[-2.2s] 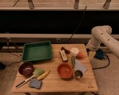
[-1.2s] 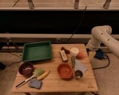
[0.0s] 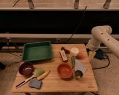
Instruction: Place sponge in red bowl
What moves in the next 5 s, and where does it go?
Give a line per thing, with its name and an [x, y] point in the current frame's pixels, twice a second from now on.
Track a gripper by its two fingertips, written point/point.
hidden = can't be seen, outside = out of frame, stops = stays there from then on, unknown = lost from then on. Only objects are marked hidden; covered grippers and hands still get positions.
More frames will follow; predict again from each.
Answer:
robot's right gripper: [89, 60]/[85, 50] [85, 60]/[80, 49] [74, 60]/[67, 49] [66, 61]/[57, 51] [59, 64]/[49, 57] [59, 65]/[49, 57] [57, 66]/[49, 58] [50, 67]/[45, 57] [43, 68]/[40, 58] [39, 71]/[37, 60] [37, 72]/[36, 61]

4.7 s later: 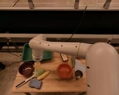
robot's right gripper: [37, 72]/[36, 61] [37, 72]/[36, 61] [36, 77]/[35, 65] [34, 86]/[35, 72] [34, 89]/[36, 75] [34, 90]/[35, 77] [33, 90]/[34, 77] [32, 91]/[33, 78] [31, 92]/[32, 79] [31, 93]/[33, 80] [32, 90]/[33, 83]

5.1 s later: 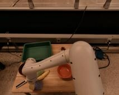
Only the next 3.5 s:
blue sponge: [36, 85] [37, 82] [40, 78] [48, 76] [55, 73] [61, 71] [63, 70] [64, 70]
robot's right gripper: [32, 89]/[33, 84] [34, 83]/[34, 82] [37, 79]/[37, 78] [47, 75]/[47, 74] [54, 72]/[54, 71] [58, 74]/[58, 69] [60, 75]/[61, 65] [60, 75]/[61, 65]

